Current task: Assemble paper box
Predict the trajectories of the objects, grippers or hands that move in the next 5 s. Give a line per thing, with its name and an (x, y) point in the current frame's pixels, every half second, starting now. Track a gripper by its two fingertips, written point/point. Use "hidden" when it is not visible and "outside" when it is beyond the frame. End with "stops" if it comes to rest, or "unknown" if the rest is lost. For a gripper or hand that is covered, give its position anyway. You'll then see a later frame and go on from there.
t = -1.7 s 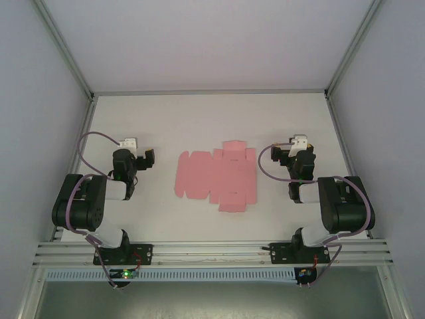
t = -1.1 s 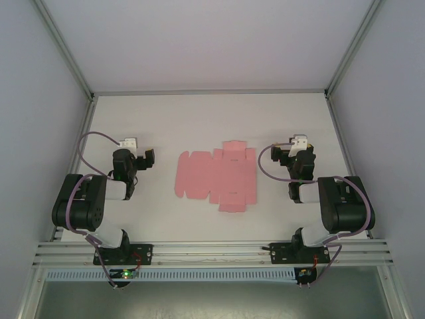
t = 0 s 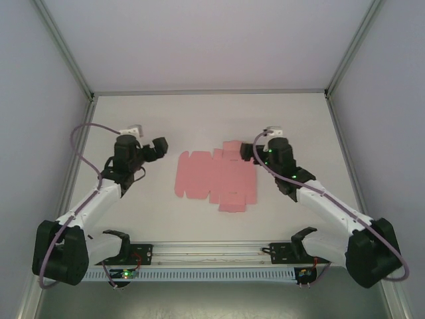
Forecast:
pink paper box: (218, 175) (219, 175) (220, 174) (220, 174) (220, 172) (221, 169) (221, 165) (216, 156) (212, 148) stops
robot's left gripper: (143, 145)/(163, 139) (159, 159)/(179, 155) (169, 168)/(187, 163) (177, 174)/(193, 169) (187, 173)/(199, 167) (199, 167)/(201, 167) (198, 156)/(198, 156) (187, 152)/(187, 153) (181, 157)/(181, 157) stops
robot's right gripper: (245, 143)/(268, 143) (233, 170)/(252, 170) (235, 164)/(253, 166) (235, 162)/(253, 164) (235, 162)/(252, 164) (235, 162)/(251, 164) (242, 156)/(259, 158) (253, 157)/(266, 156) (249, 158)/(254, 156) (251, 159)/(253, 158) (251, 160)/(251, 160)

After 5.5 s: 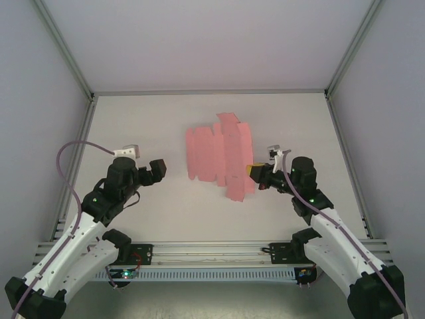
pink paper box: (221, 156) (211, 165) (209, 174) (214, 180) (214, 181) (213, 182) (213, 183) (210, 182) (207, 180) (205, 178) (202, 176)
robot's left gripper: (138, 166)/(161, 161) (146, 168)/(168, 166) (151, 166)/(173, 166) (160, 164)/(181, 165) (185, 149)/(203, 148) (195, 152)/(210, 150) (200, 153)/(209, 148) (204, 148)/(207, 144) (202, 151)/(209, 144) (158, 163)/(179, 157) (146, 173)/(168, 166)
robot's right gripper: (247, 166)/(247, 166) (237, 165)/(238, 165) (233, 157)/(233, 157) (224, 155)/(224, 155) (224, 156)/(224, 156) (223, 157)/(223, 157) (225, 157)/(225, 157) (227, 157)/(228, 157) (227, 158)/(227, 157) (227, 152)/(227, 152) (226, 153)/(226, 153)

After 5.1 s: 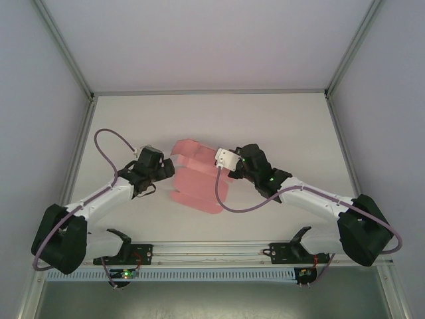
pink paper box: (201, 176) (201, 176) (201, 179) (206, 181) (209, 180) (212, 178) (212, 176) (212, 174) stops
robot's left gripper: (147, 172)/(169, 165) (155, 167)/(176, 163) (165, 164)/(186, 164) (170, 168)/(192, 170) (171, 166)/(193, 166) (152, 170)/(176, 167) (140, 171)/(164, 165) (135, 171)/(157, 163) (143, 150)/(164, 142) (159, 147)/(179, 143) (169, 153)/(188, 152)
robot's right gripper: (226, 154)/(226, 154) (226, 154)/(226, 154) (224, 156)/(224, 156) (223, 159)/(223, 159) (223, 157)/(223, 157) (223, 155)/(223, 155) (218, 150)/(218, 150) stops

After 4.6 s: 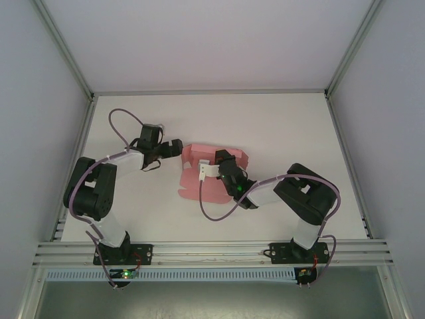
robot's left gripper: (161, 149)/(180, 145) (169, 154)/(188, 154) (175, 156)/(191, 158) (188, 152)/(200, 157) (191, 152)/(200, 156) (192, 152)/(197, 154) (191, 152)/(192, 152) (189, 152)/(191, 152) (183, 155)/(192, 155) (180, 162)/(193, 163) (186, 154)/(193, 155)

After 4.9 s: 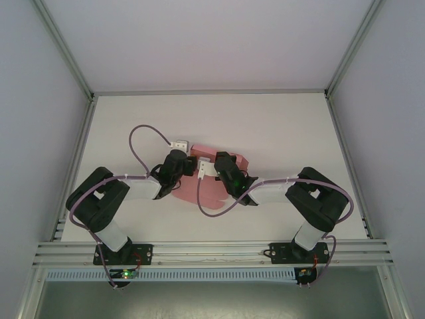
pink paper box: (211, 175) (212, 175) (210, 175) (205, 173) (198, 176) stops
robot's left gripper: (184, 155)/(194, 156) (192, 154)/(192, 154) (188, 155)/(189, 155) (183, 157)/(183, 157) (174, 161)/(174, 161) (173, 162)/(173, 162) (177, 164)/(177, 164) (179, 164)/(179, 164) (176, 164)/(176, 164) stops
robot's right gripper: (219, 153)/(219, 153) (218, 153)/(218, 153) (215, 154)/(215, 154) (215, 158)/(218, 147) (231, 143)/(256, 126) (221, 152)/(243, 136) (213, 159)/(232, 142) (209, 156)/(230, 142) (220, 160)/(242, 150) (232, 177)/(254, 168) (230, 174)/(251, 164)

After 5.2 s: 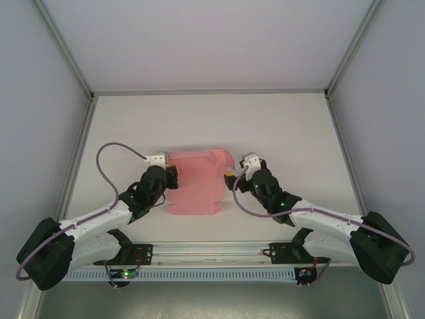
robot's right gripper: (227, 171)/(249, 161) (219, 167)/(240, 157) (211, 169)/(232, 158) (212, 163)/(235, 153) (255, 146)/(279, 143) (241, 157)/(260, 152) (223, 169)/(236, 160) (212, 174)/(221, 164) (205, 172)/(214, 161) (205, 166)/(209, 162) (217, 150)/(217, 150)

